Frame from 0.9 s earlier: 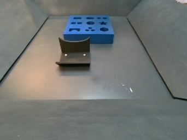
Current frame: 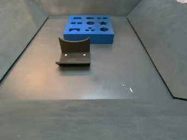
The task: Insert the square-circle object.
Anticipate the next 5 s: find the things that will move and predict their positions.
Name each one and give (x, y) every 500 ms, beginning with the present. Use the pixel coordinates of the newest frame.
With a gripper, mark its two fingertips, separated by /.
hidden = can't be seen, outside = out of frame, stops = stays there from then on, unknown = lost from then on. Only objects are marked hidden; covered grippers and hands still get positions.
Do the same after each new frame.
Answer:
red two-pronged square-circle peg: hidden (100, 1) (101, 3) (103, 5) (103, 8) (103, 8) (103, 8) (103, 9) (103, 11) (103, 15) (104, 17)
robot gripper: outside outside outside (103, 2)/(103, 1) (104, 6)/(104, 4) (103, 6)/(103, 4) (104, 6)/(103, 4) (104, 7)/(103, 5) (104, 9)/(103, 8) (104, 14)/(103, 12) (104, 16)/(104, 14)

